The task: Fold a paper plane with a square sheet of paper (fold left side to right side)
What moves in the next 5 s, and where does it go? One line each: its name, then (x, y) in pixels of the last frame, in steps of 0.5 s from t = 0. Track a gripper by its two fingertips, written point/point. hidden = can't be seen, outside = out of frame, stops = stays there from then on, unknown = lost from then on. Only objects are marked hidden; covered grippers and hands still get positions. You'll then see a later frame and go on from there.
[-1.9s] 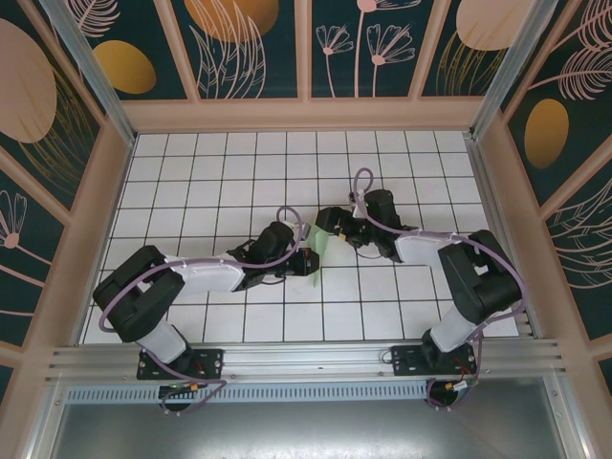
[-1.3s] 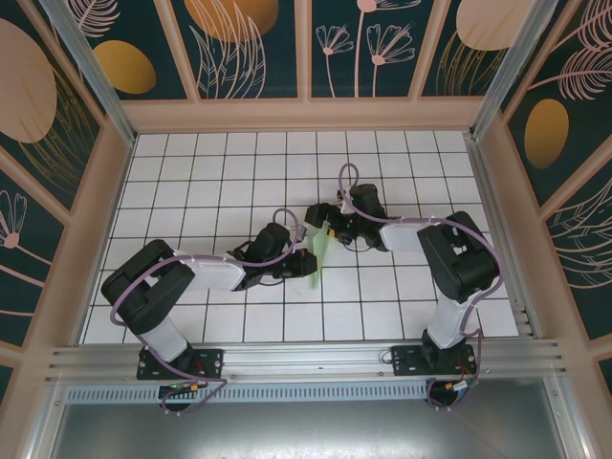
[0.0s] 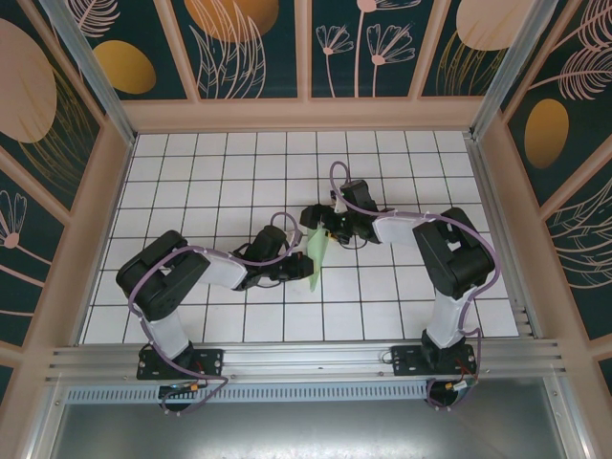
green paper plane: (316, 251) (319, 250) (324, 247) (325, 245) (330, 245) (329, 244) (329, 244) (330, 243) stops
robot's left gripper: (312, 269)/(315, 269) (314, 267)/(317, 266) (316, 262)/(318, 262) (318, 260)/(319, 261) (324, 263)/(327, 263) (322, 263)/(325, 263) (323, 262)/(326, 264) (318, 262)/(329, 266) (319, 267)/(333, 274) (318, 264)/(330, 271) (320, 264)/(325, 267)
robot's right gripper: (302, 222)/(324, 233) (302, 222)/(324, 232) (310, 215)/(332, 226) (335, 210)/(356, 222) (351, 218)/(366, 234) (345, 216)/(355, 227) (340, 223)/(346, 228) stops

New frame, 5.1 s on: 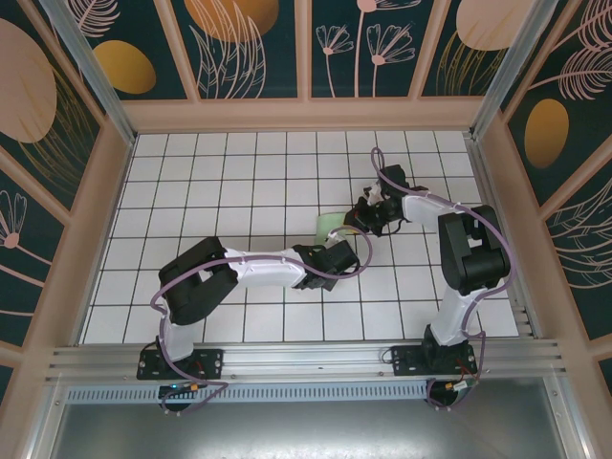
green paper plane: (333, 240) (336, 240) (339, 240) (340, 240) (343, 240) (346, 244) stops
robot's left gripper: (320, 265)/(324, 267) (326, 269)/(327, 270) (332, 263)/(333, 264) (334, 260)/(335, 260) (340, 260)/(340, 260) (341, 266)/(342, 266) (344, 265)/(344, 265) (344, 266)/(344, 266) (342, 267)/(345, 267) (336, 263)/(345, 261) (336, 257)/(345, 255)
robot's right gripper: (343, 226)/(343, 227) (355, 203)/(367, 214) (375, 236)/(376, 237) (355, 227)/(364, 234) (349, 235)/(360, 242) (350, 239)/(361, 246) (351, 242)/(362, 248) stops

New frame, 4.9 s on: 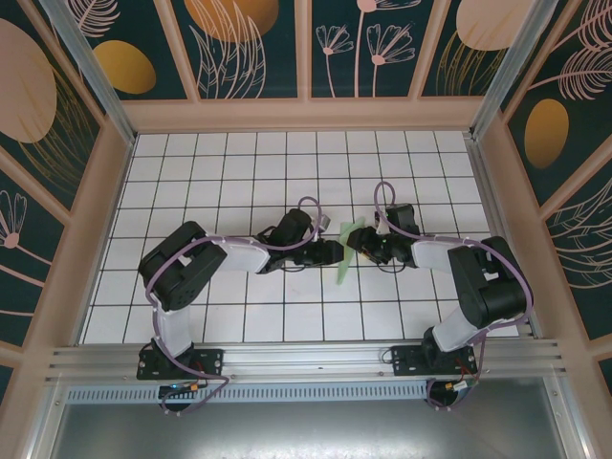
robot's left gripper: (335, 257)/(345, 255) (340, 259)/(342, 259) (340, 261)/(341, 261) (343, 258)/(343, 258) (342, 260)/(343, 260) (342, 260)/(343, 260) (343, 260)/(343, 260) (340, 257)/(342, 256) (345, 248)/(347, 248) (348, 265)/(350, 265) (345, 270)/(348, 270)
robot's right gripper: (348, 243)/(358, 249) (348, 243)/(358, 249) (348, 243)/(359, 249) (351, 225)/(358, 230) (341, 224)/(347, 227) (344, 231)/(349, 234) (347, 236)/(352, 239) stops

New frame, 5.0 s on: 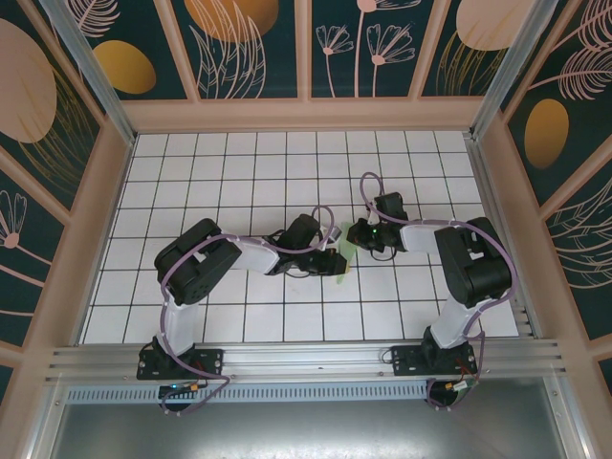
green paper plane: (347, 246) (347, 246) (349, 245) (350, 245) (350, 245) (350, 245) (350, 244) (351, 244) (364, 223) (355, 230) (346, 240)
robot's left gripper: (346, 270)/(348, 270) (346, 274)/(350, 273) (347, 274)/(347, 274) (347, 274)/(347, 274) (346, 274)/(347, 274) (346, 274)/(347, 274) (346, 274)/(347, 274) (346, 273)/(347, 273) (347, 273)/(347, 273) (339, 244)/(340, 244) (352, 244)/(352, 244)
robot's right gripper: (349, 238)/(351, 239) (348, 238)/(351, 239) (353, 231)/(354, 231) (346, 248)/(346, 248) (346, 248)/(346, 248) (351, 241)/(352, 241) (355, 233)/(355, 234) (358, 225)/(358, 225) (375, 203)/(375, 204) (364, 213)/(364, 213) (353, 222)/(354, 222)

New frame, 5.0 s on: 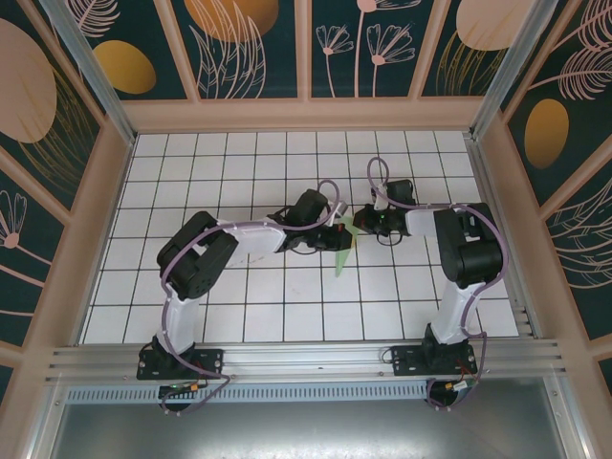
green paper plane: (346, 240) (345, 239) (346, 238) (346, 238) (346, 238) (346, 238) (346, 238) (342, 238) (341, 238) (312, 226) (314, 237)
robot's left gripper: (352, 244)/(353, 244) (345, 250)/(345, 250) (345, 251)/(345, 251) (345, 251)/(345, 250) (345, 250)/(345, 250) (344, 250)/(345, 250) (344, 249)/(345, 249) (323, 211)/(336, 212) (292, 220)/(308, 219) (274, 213)/(295, 211) (243, 205)/(269, 201)
robot's right gripper: (353, 222)/(354, 222) (353, 223)/(353, 223) (360, 214)/(360, 214) (364, 207)/(364, 207) (355, 227)/(355, 228) (359, 218)/(360, 219) (374, 200)/(374, 200) (360, 206)/(371, 210) (336, 237)/(353, 242) (327, 228)/(328, 229) (329, 250)/(329, 250)

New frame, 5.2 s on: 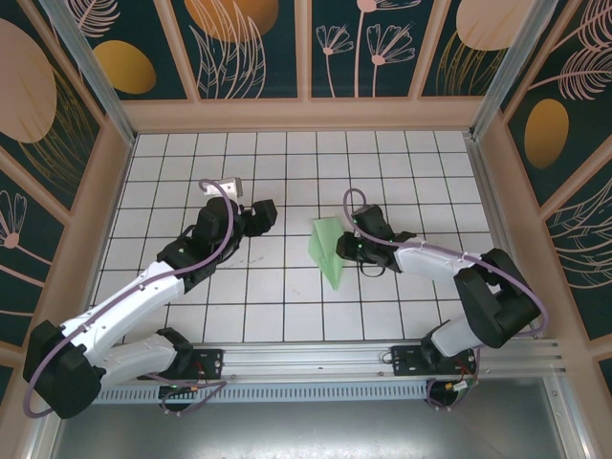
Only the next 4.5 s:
green paper plane: (327, 249) (335, 249) (335, 249) (330, 217) (327, 191) stops
robot's left gripper: (243, 207)/(269, 203) (240, 209)/(268, 204) (238, 211)/(267, 206) (234, 211)/(266, 207) (228, 212)/(262, 210) (228, 214)/(263, 213) (217, 206)/(252, 201) (169, 204)/(203, 192) (168, 216)/(202, 210) (159, 216)/(194, 210)
robot's right gripper: (340, 247)/(346, 248) (339, 244)/(357, 245) (332, 269)/(344, 269) (332, 245)/(333, 245) (330, 203)/(331, 203) (328, 204)/(332, 204) (326, 199)/(345, 198) (395, 201)/(428, 209) (423, 216)/(453, 228) (416, 208)/(448, 214)

